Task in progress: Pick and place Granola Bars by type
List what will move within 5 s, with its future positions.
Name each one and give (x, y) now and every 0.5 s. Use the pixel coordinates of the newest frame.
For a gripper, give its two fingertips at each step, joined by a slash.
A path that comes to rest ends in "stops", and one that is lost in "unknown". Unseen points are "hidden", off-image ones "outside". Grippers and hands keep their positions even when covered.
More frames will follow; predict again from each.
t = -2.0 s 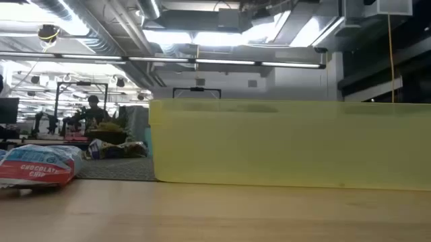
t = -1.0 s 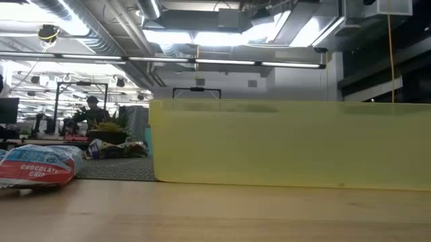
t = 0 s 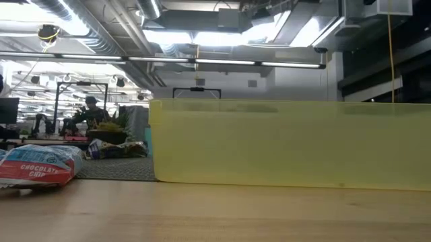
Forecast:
robot's left gripper: outside outside outside outside outside outside (130, 47)/(134, 40) (126, 95)/(135, 90) (133, 128)/(142, 126) (127, 149)/(136, 151) (130, 157)/(135, 158)
robot's right gripper: outside outside outside outside outside outside (294, 13)/(295, 21) (292, 19)/(294, 31) stops

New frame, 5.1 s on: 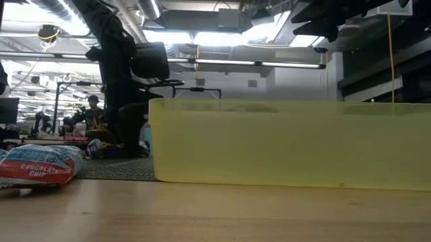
dark blue and yellow granola bar: (117, 149) (131, 118) (164, 24) (170, 16) (179, 27) (185, 49) hidden hidden hidden hidden hidden
robot's left gripper: (130, 157)/(135, 157) (150, 121)/(152, 120) (181, 26)/(182, 24) (185, 21)/(186, 19) (204, 28)/(205, 27) (197, 90)/(198, 89) (189, 139)/(190, 139) (190, 141)/(191, 141) (187, 135)/(191, 134) (195, 79)/(199, 76) (183, 29)/(186, 20)

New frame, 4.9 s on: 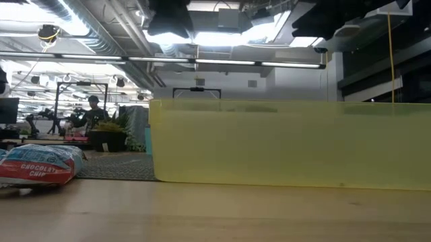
slim dark granola bar: hidden hidden hidden hidden hidden hidden hidden hidden hidden (125, 3) (161, 3)
robot's left gripper: (188, 37)/(192, 29) outside outside outside outside outside outside outside outside outside outside
robot's right gripper: (294, 26)/(293, 35) (294, 23)/(293, 32) (293, 23)/(293, 32) (293, 23)/(293, 33) (293, 22)/(293, 33) (295, 17)/(293, 30) (295, 17)/(293, 30) (295, 17)/(293, 30) (295, 17)/(293, 30) (295, 17)/(293, 31) (284, 10)/(280, 25)

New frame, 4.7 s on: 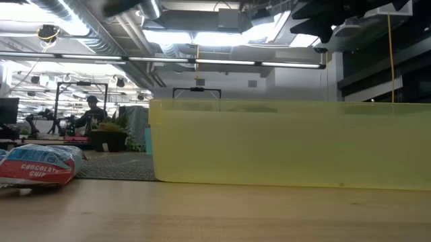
slim dark granola bar: (125, 3) (185, 2) (212, 1) (216, 1) (215, 1) (218, 0) hidden (248, 4) (235, 6) (221, 22) (213, 55)
robot's right gripper: (293, 17)/(291, 31) (277, 4)/(273, 19) outside/(247, 2) outside/(219, 2) outside outside outside outside outside/(225, 4) (223, 20)/(223, 24) (215, 75)/(216, 78)

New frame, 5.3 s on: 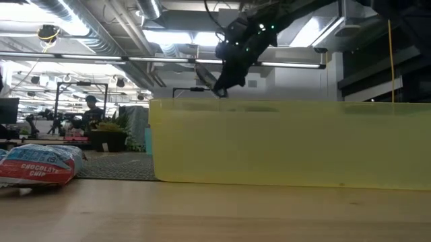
robot's left gripper: outside outside outside outside outside outside (64, 8)/outside outside outside outside outside
robot's right gripper: (217, 91)/(218, 93) (224, 123)/(225, 124) (227, 127)/(228, 128) (224, 126)/(226, 128) (221, 120)/(223, 123) (224, 76)/(225, 80) (248, 23)/(247, 27) outside/(282, 7) outside/(286, 0) outside outside

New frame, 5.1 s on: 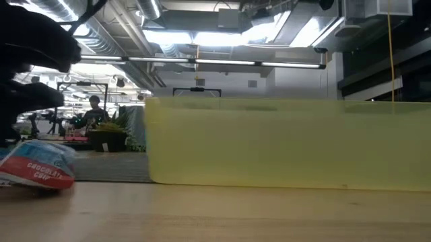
red and blue chocolate chip bar: (36, 165) (20, 168) stops
red and blue granola bar: (0, 155) hidden hidden hidden hidden hidden (249, 17) (245, 59) (232, 108) hidden hidden
gray woven mat: (114, 168) (104, 169) stops
robot's left gripper: outside outside outside outside outside outside (258, 31)/(259, 29) (232, 80)/(233, 79) (228, 111)/(229, 109) (224, 124)/(226, 122) (230, 119)/(234, 115)
robot's right gripper: outside outside outside outside outside/(294, 1) outside (314, 2)/(311, 8) (315, 2)/(312, 7) (316, 5)/(313, 10) stops

